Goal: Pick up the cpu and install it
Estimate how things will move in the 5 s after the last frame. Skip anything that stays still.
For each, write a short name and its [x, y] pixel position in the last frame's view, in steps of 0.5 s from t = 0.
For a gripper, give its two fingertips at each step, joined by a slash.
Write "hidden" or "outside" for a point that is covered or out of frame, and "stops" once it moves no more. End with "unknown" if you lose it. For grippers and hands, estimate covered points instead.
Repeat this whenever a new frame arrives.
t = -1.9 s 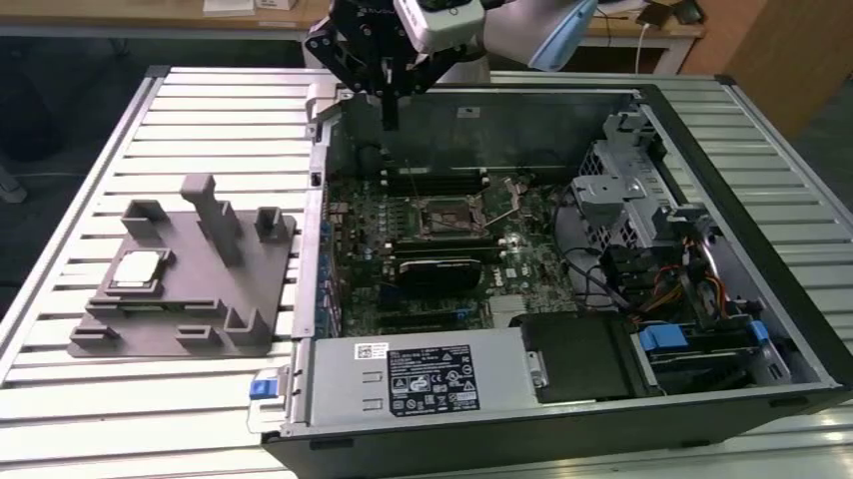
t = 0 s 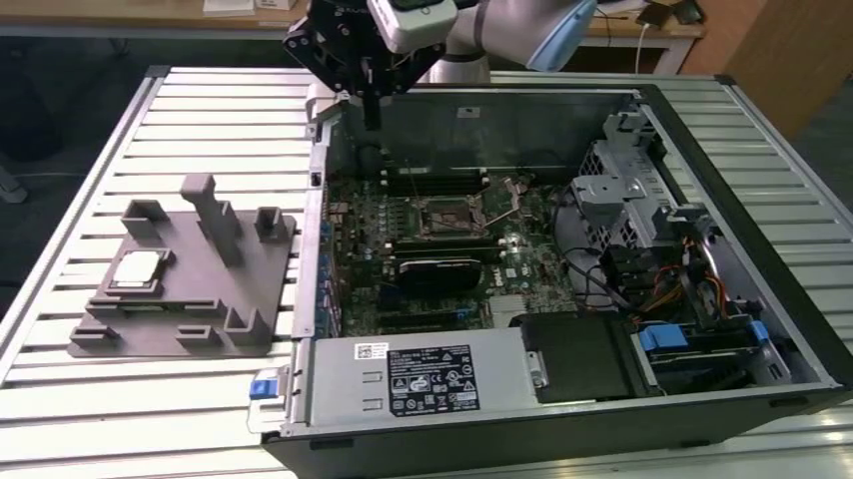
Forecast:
gripper: [377, 133]/[377, 133] [369, 134]/[368, 133] [360, 134]/[360, 134] [351, 134]/[350, 134] [343, 134]/[342, 134] [335, 134]/[334, 134] [326, 134]/[325, 134] [318, 134]/[318, 134] [311, 135]/[310, 135] [303, 135]/[302, 135] [294, 136]/[294, 136]

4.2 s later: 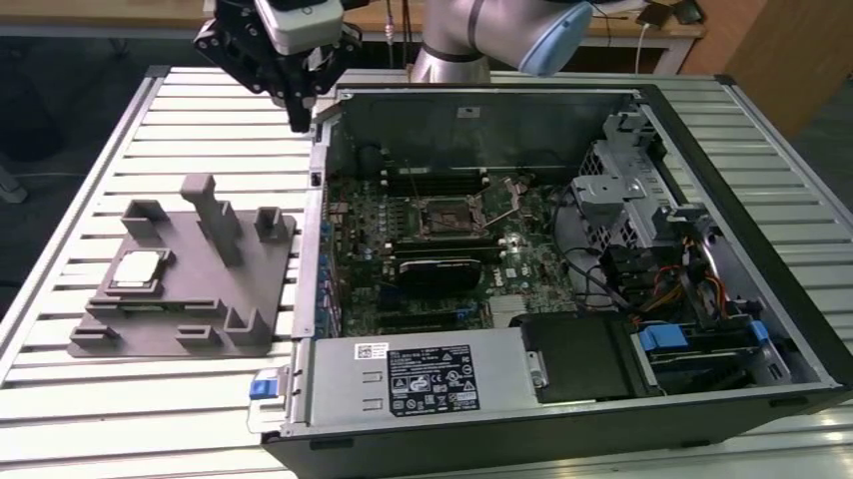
gripper: [308, 135]/[307, 135] [299, 135]/[299, 135] [291, 136]/[290, 136] [283, 136]/[282, 136] [272, 138]/[272, 138] [263, 141]/[262, 141] [254, 144]/[254, 144] [246, 148]/[246, 148] [238, 151]/[237, 151] [231, 154]/[230, 154] [223, 158]/[222, 158]

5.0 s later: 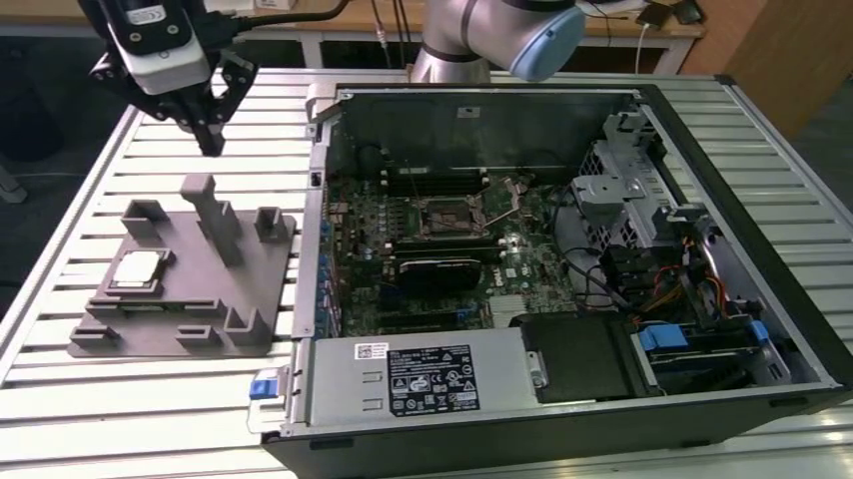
gripper: [223, 158]/[222, 158] [214, 161]/[214, 161] [207, 164]/[207, 164] [200, 166]/[199, 166] [192, 168]/[191, 168] [184, 171]/[184, 171] [177, 174]/[176, 174] [171, 179]/[170, 178] [165, 184]/[164, 184] [160, 190]/[159, 190] [155, 196]/[155, 196]

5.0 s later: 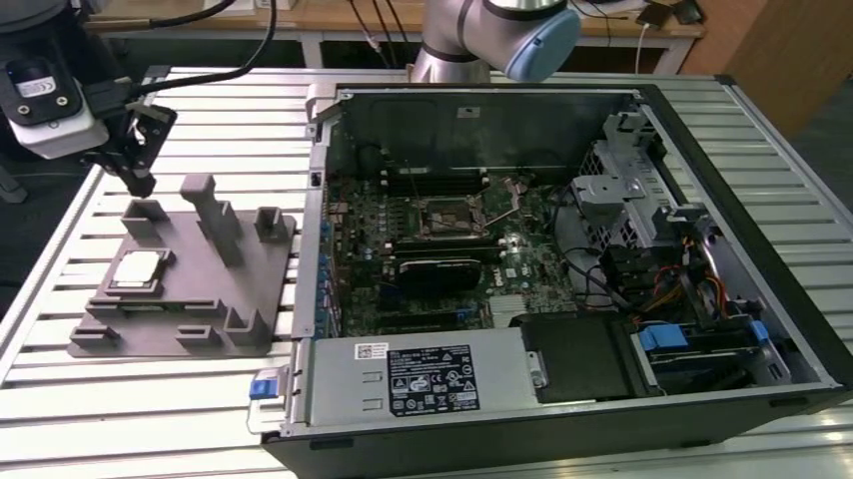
gripper: [155, 196]/[155, 196] [150, 202]/[149, 202] [145, 207]/[144, 207] [142, 212]/[142, 212] [141, 214]/[140, 213] [140, 213]/[139, 213] [139, 214]/[139, 214] [138, 215]/[137, 215] [137, 219]/[136, 219] [135, 224]/[134, 223] [133, 228]/[132, 228]

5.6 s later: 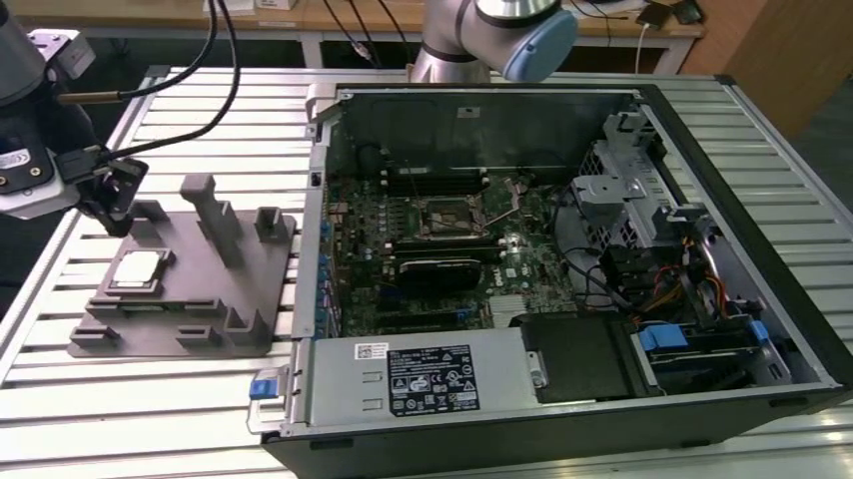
gripper: [131, 234]/[131, 234] [132, 240]/[131, 239] [131, 244]/[130, 244] [131, 247]/[130, 247] [131, 248]/[130, 248] [130, 252]/[130, 252] [133, 257]/[132, 257] [136, 261]/[135, 261] [138, 265]/[137, 265] stops

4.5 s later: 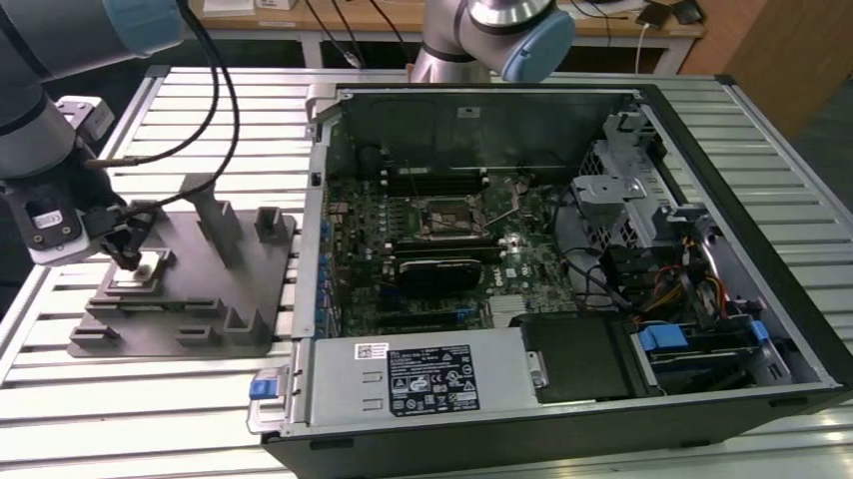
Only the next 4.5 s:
gripper: [140, 268]/[139, 268] [141, 270]/[141, 270] [141, 270]/[141, 270] [147, 271]/[136, 270] [154, 271]/[127, 269] [160, 270]/[120, 268] [163, 271]/[118, 269] stops

